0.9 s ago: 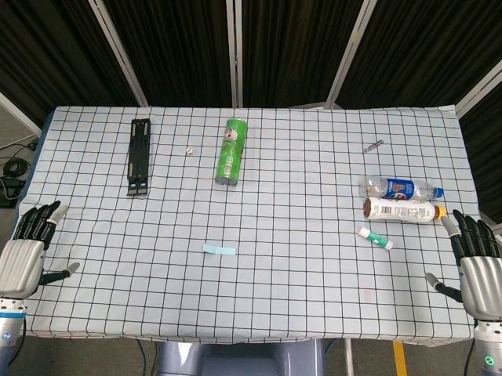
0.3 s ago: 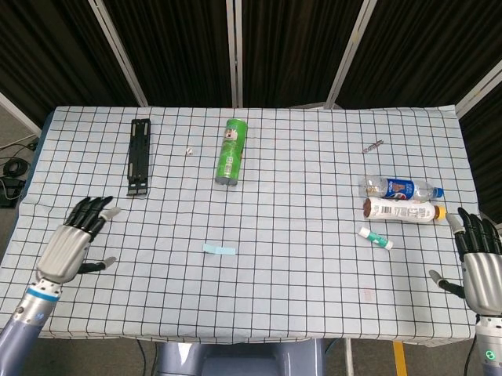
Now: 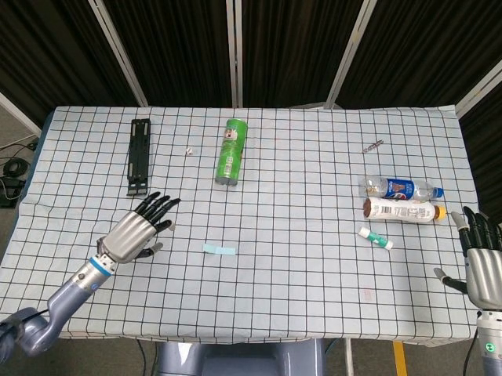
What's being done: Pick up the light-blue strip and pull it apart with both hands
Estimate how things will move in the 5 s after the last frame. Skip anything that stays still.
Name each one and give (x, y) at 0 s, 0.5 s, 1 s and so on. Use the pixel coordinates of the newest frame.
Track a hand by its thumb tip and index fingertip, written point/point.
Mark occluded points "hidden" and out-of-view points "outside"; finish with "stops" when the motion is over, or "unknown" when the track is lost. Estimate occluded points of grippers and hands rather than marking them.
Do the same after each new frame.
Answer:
light-blue paper strip piece: (213, 249) (213, 249) (213, 249) (213, 249) (213, 249) (220, 237) (239, 217) (256, 213) (263, 208) (276, 208) (275, 206)
light-blue paper strip piece: (225, 251) (225, 251) (225, 251) (225, 251) (225, 250) (231, 236) (248, 217) (266, 215) (268, 215) (285, 211) (284, 211)
left hand: (162, 244)/(173, 229) (191, 249)/(204, 243) (199, 251)/(209, 248) (203, 251)/(209, 248) (205, 248)/(210, 245) (212, 233)/(216, 231) (231, 211)/(233, 209) (249, 205)/(252, 204) (259, 201)/(260, 198) (268, 199)/(271, 197) (270, 199)/(271, 197)
right hand: (435, 269)/(453, 213) (445, 266)/(467, 210) (448, 266)/(471, 209) (450, 266)/(474, 208) (442, 266)/(462, 209) (406, 261)/(417, 204) (341, 246)/(341, 196) (308, 234)/(308, 200) (287, 233)/(288, 205) (275, 230)/(274, 208) (275, 226)/(274, 209)

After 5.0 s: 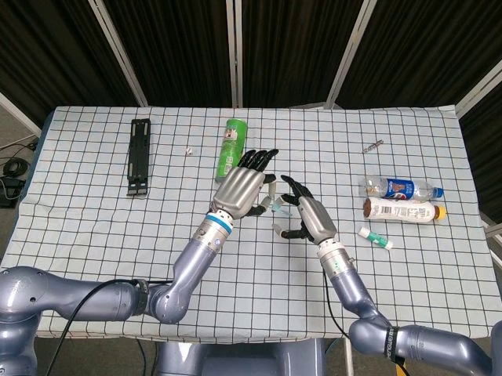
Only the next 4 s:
light-blue paper strip piece: (275, 206) (276, 208) (275, 210) (275, 210) (275, 209) (251, 202) (218, 213) (196, 236) (196, 236)
light-blue paper strip piece: (284, 211) (285, 211) (284, 216) (284, 217) (283, 218) (293, 227) (302, 230) (305, 224) (305, 224)
left hand: (270, 199)/(271, 197) (269, 201)/(271, 198) (270, 201)/(272, 199) (270, 203)/(273, 201) (269, 201)/(272, 200) (243, 197)/(246, 195) (205, 203)/(209, 178) (141, 229)/(140, 171) (88, 248)/(77, 190)
right hand: (275, 226)/(274, 209) (278, 221)/(277, 208) (279, 219)/(278, 212) (280, 219)/(280, 214) (283, 221)/(283, 217) (292, 229)/(291, 225) (306, 241)/(305, 216) (351, 252)/(352, 198) (398, 257)/(403, 203)

